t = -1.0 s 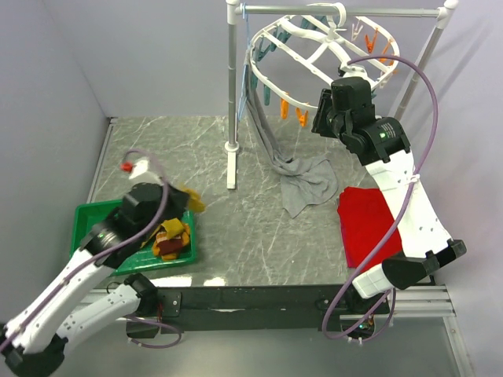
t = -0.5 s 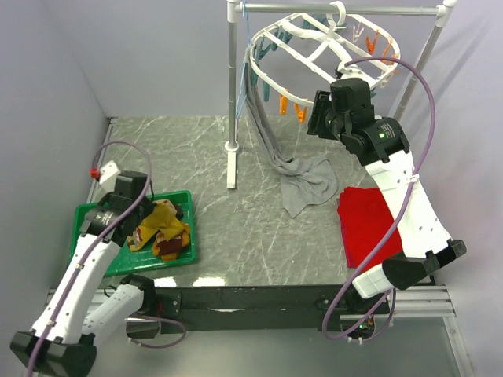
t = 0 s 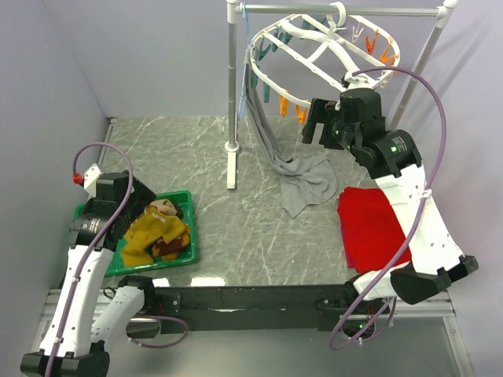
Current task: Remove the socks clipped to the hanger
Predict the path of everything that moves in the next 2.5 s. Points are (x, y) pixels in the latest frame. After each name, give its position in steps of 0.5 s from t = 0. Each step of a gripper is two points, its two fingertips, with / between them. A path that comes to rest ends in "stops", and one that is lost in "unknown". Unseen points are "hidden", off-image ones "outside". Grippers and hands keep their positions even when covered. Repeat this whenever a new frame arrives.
robot's left gripper: (126, 215)/(148, 193) (168, 195)/(188, 181) (220, 214)/(239, 208) (224, 237)/(226, 237) (217, 228)/(209, 229) (217, 228)/(210, 227)
robot's right gripper: (306, 130)/(336, 134) (316, 165)/(344, 169) (286, 224)/(302, 232) (294, 227)/(290, 222) (291, 226)/(294, 233) (291, 226)/(295, 233)

